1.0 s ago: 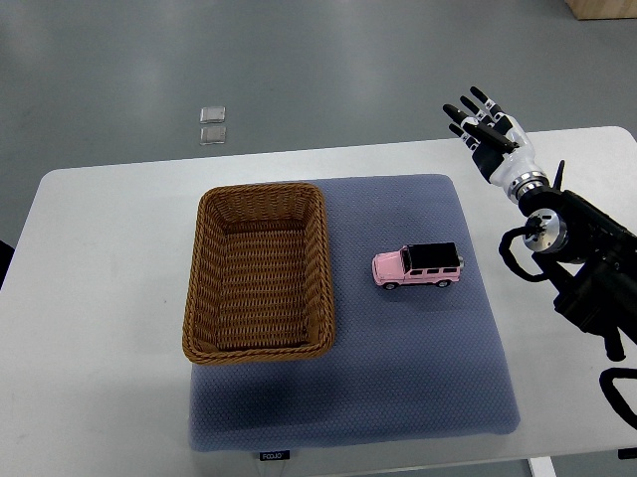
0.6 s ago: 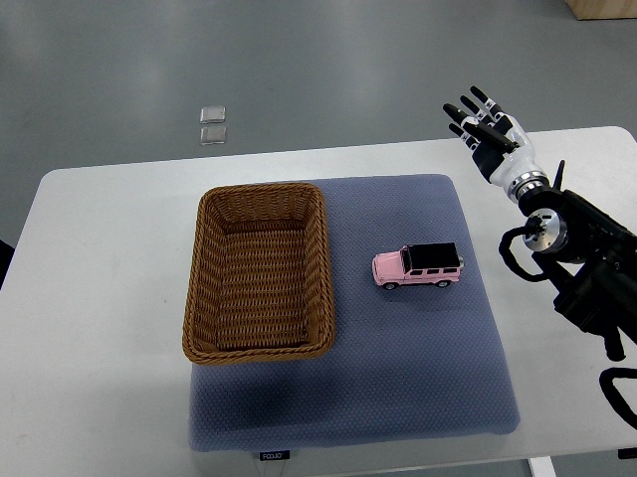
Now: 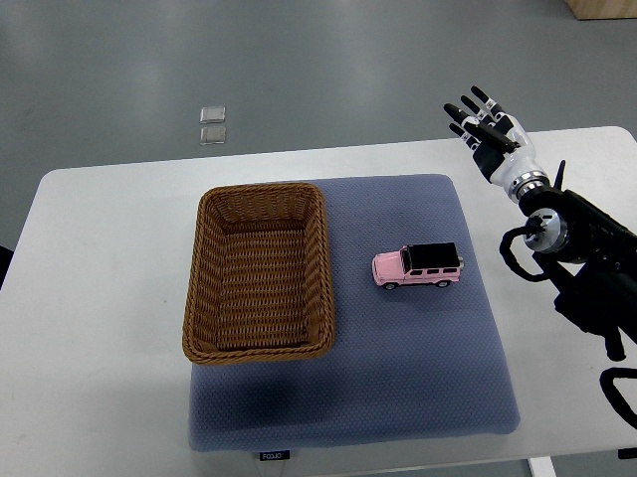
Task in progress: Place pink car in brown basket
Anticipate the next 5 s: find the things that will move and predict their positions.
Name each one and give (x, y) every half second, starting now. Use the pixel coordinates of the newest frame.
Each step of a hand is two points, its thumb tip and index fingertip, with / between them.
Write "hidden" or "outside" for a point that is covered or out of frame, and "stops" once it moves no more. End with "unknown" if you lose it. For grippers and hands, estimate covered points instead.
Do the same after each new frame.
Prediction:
pink toy car: (417, 265) (417, 265) (417, 265) (417, 265) (417, 265) (417, 266) (415, 267) (424, 223) (339, 192) (260, 238) (259, 274)
five-fingered robot hand: (466, 126)/(474, 88) (467, 125)/(475, 88) (432, 112)/(456, 72) (446, 196)/(423, 148) (451, 258)/(405, 207) (442, 278)/(405, 231) (434, 282)/(406, 243) (441, 236)/(416, 200) (360, 205)/(333, 166) (281, 251)/(253, 208) (276, 286)/(250, 248)

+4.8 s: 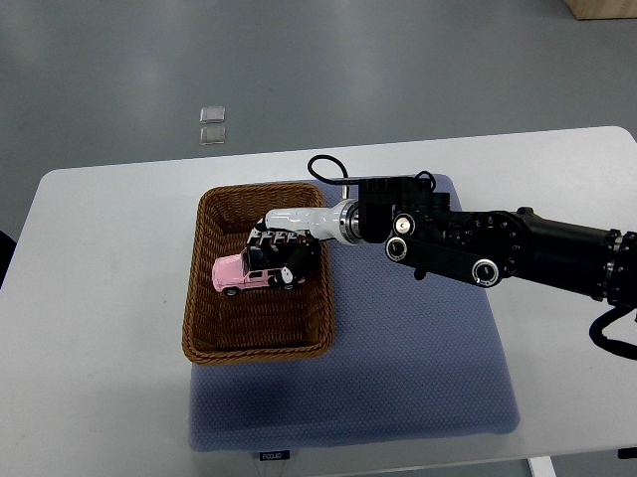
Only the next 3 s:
pink toy car: (258, 269) (261, 282) stops
five-fingered robot hand: (276, 281)/(250, 242) (278, 293)/(251, 257) (280, 256)/(244, 202) (340, 173)/(333, 127) (411, 110)/(427, 82) (456, 102)/(476, 89) (476, 101)/(497, 92)

